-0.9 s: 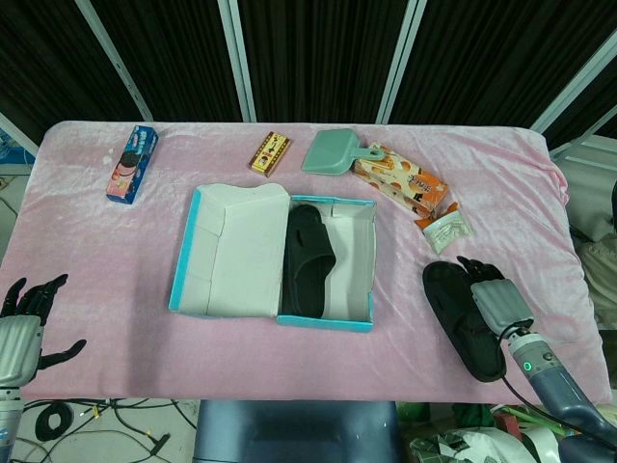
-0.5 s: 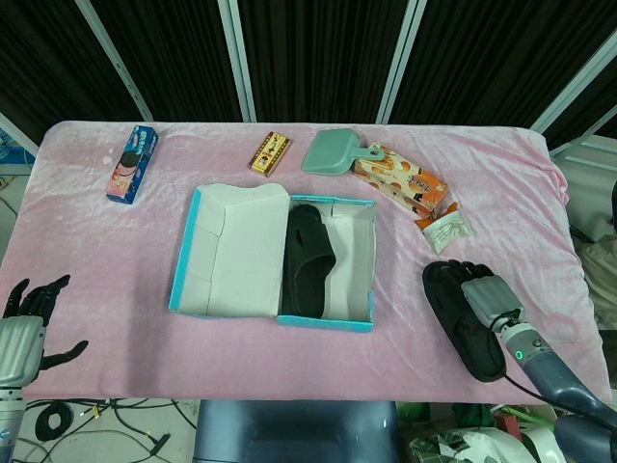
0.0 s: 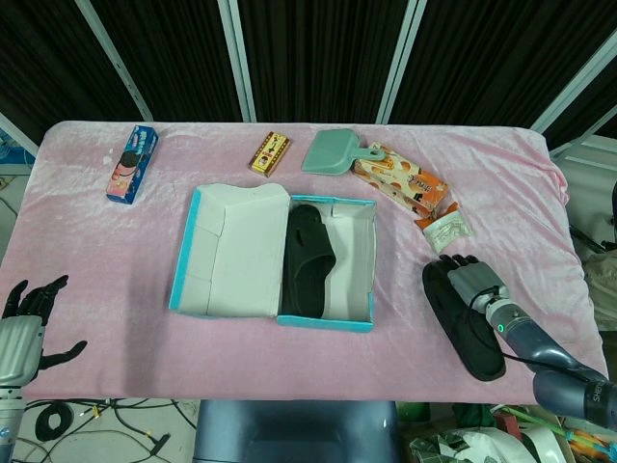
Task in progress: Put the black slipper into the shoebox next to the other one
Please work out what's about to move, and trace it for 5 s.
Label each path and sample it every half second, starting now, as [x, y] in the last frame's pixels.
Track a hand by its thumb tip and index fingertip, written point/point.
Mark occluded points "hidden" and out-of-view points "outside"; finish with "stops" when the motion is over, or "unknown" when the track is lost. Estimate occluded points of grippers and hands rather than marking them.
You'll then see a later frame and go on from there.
black slipper: [464, 321] [462, 323] [460, 316] [440, 301] [385, 272] [354, 245] [352, 253] [351, 262] [350, 272] stops
right robot hand: [455, 304]/[441, 257] [454, 304]/[445, 267] [459, 302]/[453, 262] [453, 298]/[451, 251] [402, 275]/[396, 223] [368, 248]/[366, 199] [366, 258]/[365, 208] [361, 266]/[359, 219] [359, 273]/[354, 229] [363, 278]/[355, 230] [372, 280]/[355, 225]

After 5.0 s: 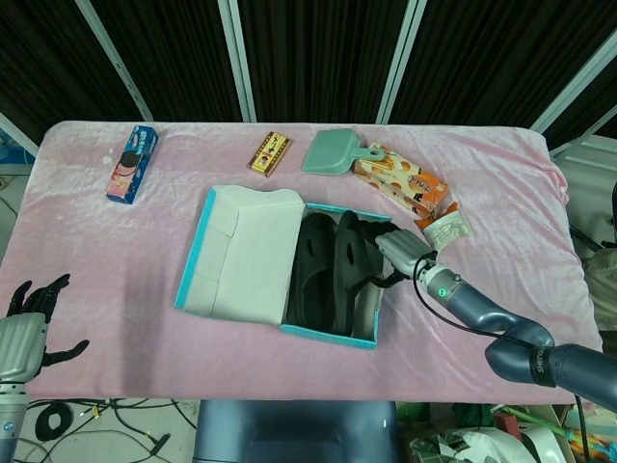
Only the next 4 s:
right robot hand: [371, 280]/[355, 225] [383, 285]/[357, 223] [373, 276]/[348, 222] [368, 272]/[343, 222] [371, 275]/[346, 229] [376, 281]/[350, 235] [375, 289]/[352, 250] [373, 298]/[351, 266] [378, 305]/[356, 258]

